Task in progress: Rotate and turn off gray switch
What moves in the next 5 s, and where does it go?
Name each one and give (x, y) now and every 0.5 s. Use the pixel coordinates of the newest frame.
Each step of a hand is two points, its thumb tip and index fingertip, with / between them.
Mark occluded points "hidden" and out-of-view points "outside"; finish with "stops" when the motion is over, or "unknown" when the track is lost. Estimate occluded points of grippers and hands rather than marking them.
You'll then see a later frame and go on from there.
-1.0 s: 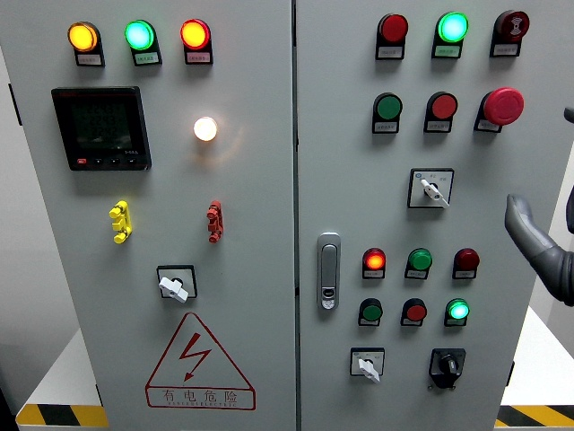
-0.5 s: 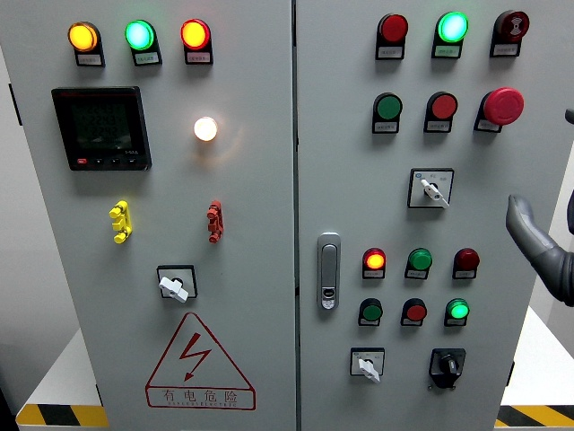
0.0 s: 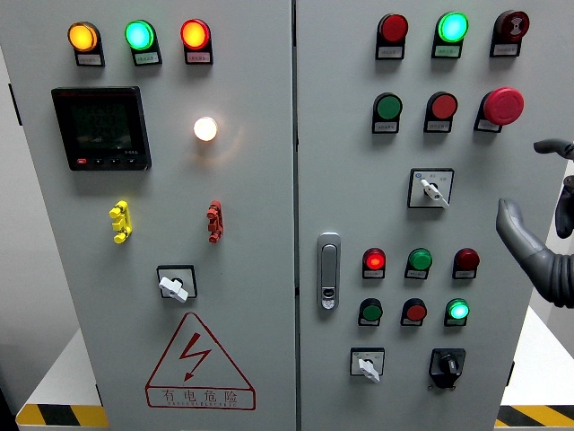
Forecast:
five-fingered robot hand: (502, 201)/(535, 147) (495, 203)/(526, 156) (479, 207)/(509, 172) (448, 212)/(481, 189) (428, 216)/(465, 197) (414, 218)/(454, 197) (409, 218)/(448, 199) (404, 215)/(446, 198) (403, 214)/(444, 197) (402, 210)/(444, 197) (404, 207)/(446, 199)

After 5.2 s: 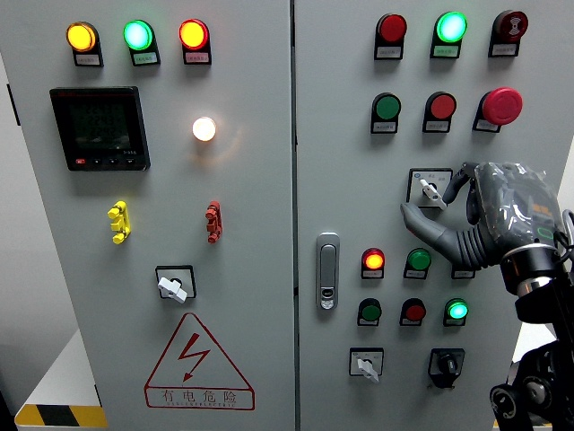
five-fingered robot hand: (404, 206)/(447, 200) (409, 203)/(447, 205) (410, 197)/(443, 197) (412, 195)/(442, 197) (419, 190)/(442, 198) (421, 189)/(442, 198) (422, 189)/(442, 198) (424, 185)/(442, 201) (431, 181)/(444, 200) (454, 179)/(453, 194) (493, 188)/(479, 194)

